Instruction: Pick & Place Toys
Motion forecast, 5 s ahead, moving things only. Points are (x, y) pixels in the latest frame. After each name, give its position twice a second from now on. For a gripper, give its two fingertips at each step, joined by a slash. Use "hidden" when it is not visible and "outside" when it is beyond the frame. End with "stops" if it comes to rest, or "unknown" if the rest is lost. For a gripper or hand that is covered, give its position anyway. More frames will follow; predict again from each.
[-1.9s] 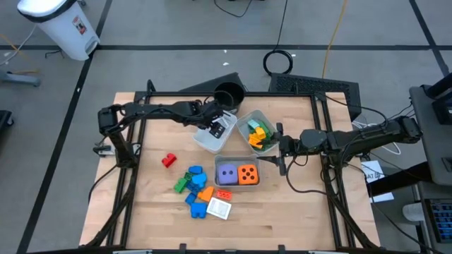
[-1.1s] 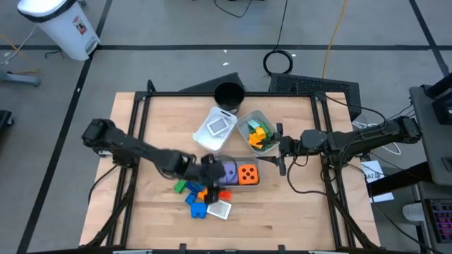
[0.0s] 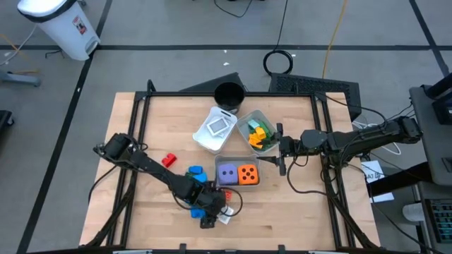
robot's left gripper: (216, 204)/(216, 220) (224, 210)/(220, 225) (220, 212)/(215, 224) (221, 205)/(218, 217) (219, 204)/(221, 215) (210, 215)/(214, 225) (214, 210)/(216, 223) (213, 208)/(215, 224) (213, 203)/(215, 219) stops

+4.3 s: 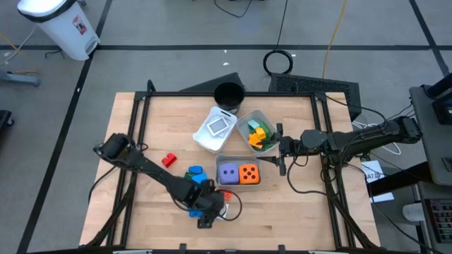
white card box: (218, 212) (218, 211) (218, 210) (218, 209) (222, 208) (221, 158) (216, 126) (215, 125) (216, 129) stops
robot's left gripper: (217, 199)/(216, 217) (216, 200)/(214, 217) (214, 199)/(211, 216) (213, 197)/(210, 213) (222, 201)/(219, 217) (217, 153)/(225, 169) (207, 124)/(218, 132) (210, 121)/(222, 130) (205, 119)/(215, 131) (170, 142)/(183, 152) (157, 160)/(170, 168)

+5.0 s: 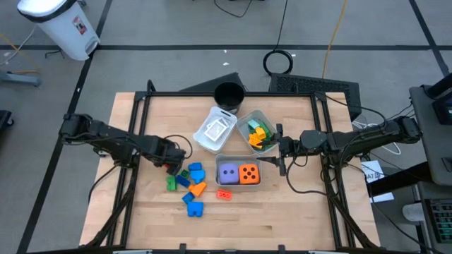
red toy block: (169, 160) hidden hidden hidden (229, 159) (236, 162) (239, 164) (239, 164) (246, 146) (251, 130) (248, 126)
robot's left gripper: (157, 160)/(170, 168) (164, 160)/(171, 164) (168, 159)/(168, 159) (194, 147)/(194, 147) (230, 156)/(230, 156) (239, 162)/(239, 162) (239, 162)/(239, 162) (239, 160)/(239, 163) (227, 151)/(229, 162) (222, 142)/(227, 152) (222, 140)/(227, 150)
robot's right gripper: (257, 157)/(257, 145) (257, 156)/(257, 145) (257, 156)/(257, 145) (257, 156)/(257, 145) (255, 156)/(255, 145) (245, 170)/(242, 154) (237, 171)/(234, 157) (236, 166)/(235, 161) (246, 156)/(245, 151) (247, 125)/(249, 121) (245, 125)/(250, 117)

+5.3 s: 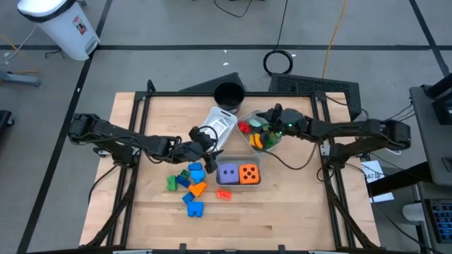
blue rounded toy block: (195, 167) hidden (195, 167) (195, 167) hidden hidden hidden hidden hidden (233, 155) (239, 162)
robot's left gripper: (218, 140)/(223, 150) (193, 161)/(200, 168) (194, 164)/(201, 171) (193, 159)/(200, 167) (185, 151)/(192, 158) (187, 155)/(191, 164) (193, 154)/(193, 164) (193, 157)/(193, 163) (205, 152)/(207, 158) (238, 152)/(240, 159) (243, 158)/(244, 165)
robot's right gripper: (250, 125)/(255, 115) (256, 134)/(259, 124) (255, 134)/(259, 124) (255, 134)/(259, 124) (255, 134)/(259, 124) (255, 134)/(259, 124) (255, 135)/(259, 124) (255, 135)/(259, 124) (255, 135)/(259, 124) (254, 145)/(256, 132) (244, 173)/(240, 157)

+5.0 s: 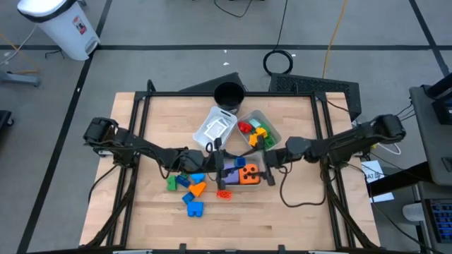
blue rounded toy block: (239, 162) (239, 163) (239, 164) (253, 146) (266, 122) (263, 123) (253, 125) stops
robot's left gripper: (243, 158)/(244, 165) (243, 159)/(243, 166) (243, 159)/(244, 169) (242, 156)/(244, 171) (242, 156)/(244, 170) (242, 156)/(244, 170) (242, 156)/(244, 171) (238, 160)/(239, 174) (206, 170)/(209, 181) (197, 169)/(198, 181) (199, 168)/(199, 180)
robot's right gripper: (244, 173)/(240, 157) (238, 172)/(235, 158) (236, 166)/(235, 161) (247, 149)/(247, 144) (262, 123)/(264, 119) (258, 123)/(260, 119) (255, 125)/(260, 117) (253, 133)/(257, 120) stops

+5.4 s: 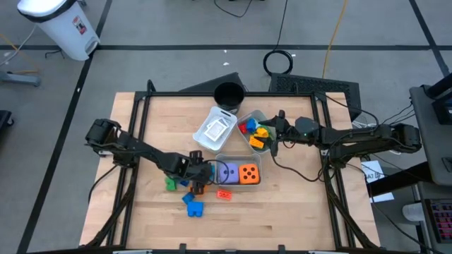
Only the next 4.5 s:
light blue toy block: (208, 173) (210, 174) (211, 174) (212, 175) (203, 168) (222, 157) (227, 161) (228, 166) (228, 166) (239, 151)
robot's left gripper: (207, 168)/(207, 180) (209, 169)/(210, 181) (210, 170)/(213, 181) (207, 175)/(208, 181) (203, 169)/(204, 174) (224, 160)/(224, 165) (227, 165)/(227, 168) (229, 170)/(229, 173) stops
robot's right gripper: (255, 135)/(258, 123) (255, 135)/(258, 123) (255, 135)/(258, 123) (255, 135)/(258, 123) (255, 135)/(258, 123) (250, 146)/(249, 136) (239, 157)/(236, 148) (230, 174)/(225, 164) (227, 173)/(225, 170) (235, 161)/(233, 158)

